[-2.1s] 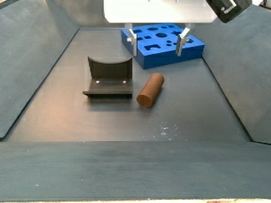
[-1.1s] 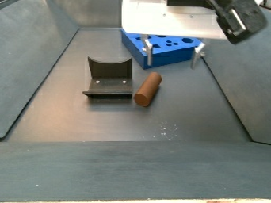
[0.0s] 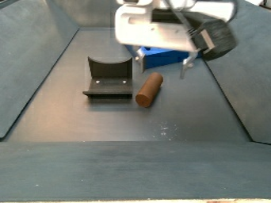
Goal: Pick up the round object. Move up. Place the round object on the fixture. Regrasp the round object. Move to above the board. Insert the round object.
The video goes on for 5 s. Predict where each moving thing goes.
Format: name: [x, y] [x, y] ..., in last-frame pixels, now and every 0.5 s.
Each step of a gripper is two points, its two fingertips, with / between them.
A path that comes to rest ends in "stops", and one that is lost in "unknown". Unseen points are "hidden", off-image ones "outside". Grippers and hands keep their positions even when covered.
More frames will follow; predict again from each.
brown cylinder: [149, 90] [149, 90] [149, 90] [149, 90] [149, 89] [148, 87] [146, 85] [145, 75] [146, 60] [147, 38] [138, 17]
gripper: [143, 72]/[177, 77] [133, 71]/[165, 77] [131, 84]/[160, 90] [138, 87]/[168, 93] [142, 90]/[155, 92] [141, 86]/[154, 89] [140, 85]/[153, 88] [139, 76]/[152, 79] [139, 58]/[154, 61] [141, 35]/[157, 38] [128, 14]/[146, 17]

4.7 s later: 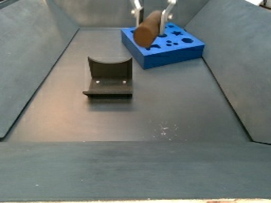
brown cylinder: [148, 29] [130, 9] [117, 5] [105, 5] [102, 26] [107, 25] [107, 24] [109, 25] [109, 49] [110, 71] [109, 71]
gripper: [141, 28]/[158, 31] [121, 8]/[139, 11] outside/[126, 1] outside [94, 27]/[112, 29] [98, 26]/[116, 27] [99, 26]/[117, 26] [100, 30]/[117, 29] [102, 56]/[117, 55] [102, 75]/[116, 74] [93, 76]/[124, 75]

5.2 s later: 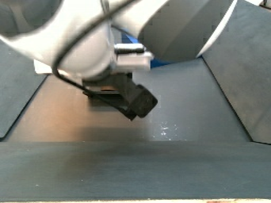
gripper: [91, 70]/[123, 69] [86, 47]/[121, 47] [84, 30]/[121, 29] [88, 6]/[123, 3] [89, 6]/[124, 3] [89, 8]/[124, 3] [90, 9]/[125, 4] [89, 10]/[125, 4] [89, 10]/[125, 5] [89, 9]/[125, 5] [88, 7]/[126, 4]

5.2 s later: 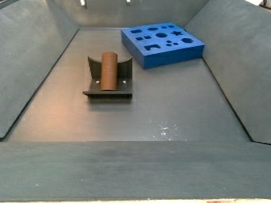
brown cylinder: [109, 72] [109, 72] [109, 72] [109, 72] [110, 72] [110, 70] [101, 61] [89, 40] [74, 17] [57, 2] hidden
gripper: [88, 7]/[126, 5] [88, 5]/[127, 3] [91, 16]/[128, 12] [95, 44]/[129, 40] [97, 62]/[128, 59] [106, 72]/[119, 71] [95, 61]/[110, 60] [82, 40]/[100, 38] [66, 10]/[87, 7] outside outside

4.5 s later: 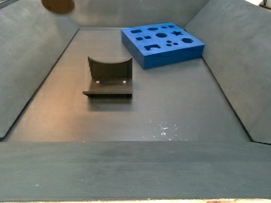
brown cylinder: [57, 2] hidden hidden hidden hidden [145, 1] [146, 2] [147, 3] [149, 4] [154, 16] [158, 20]
gripper: outside outside outside outside outside outside outside outside [144, 2]/[156, 1] [149, 14]/[159, 14] [154, 18]/[165, 17]

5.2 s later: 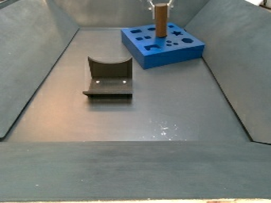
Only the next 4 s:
brown cylinder: [161, 20] [163, 20] [164, 20] [163, 22] [162, 24] [161, 27] [162, 31] [165, 34] [167, 34]
blue board with shaped holes: [161, 45] [161, 45] [161, 45] [161, 45] [161, 45] [161, 45] [162, 45] [165, 44] [167, 43]
gripper: [155, 17]/[166, 16] [158, 17]/[168, 16] [157, 18]/[168, 17] [161, 17]/[171, 16] [156, 20]/[166, 19] [155, 24]/[165, 23] [156, 27]/[166, 27] [160, 31]/[170, 31] [163, 30]/[172, 31]

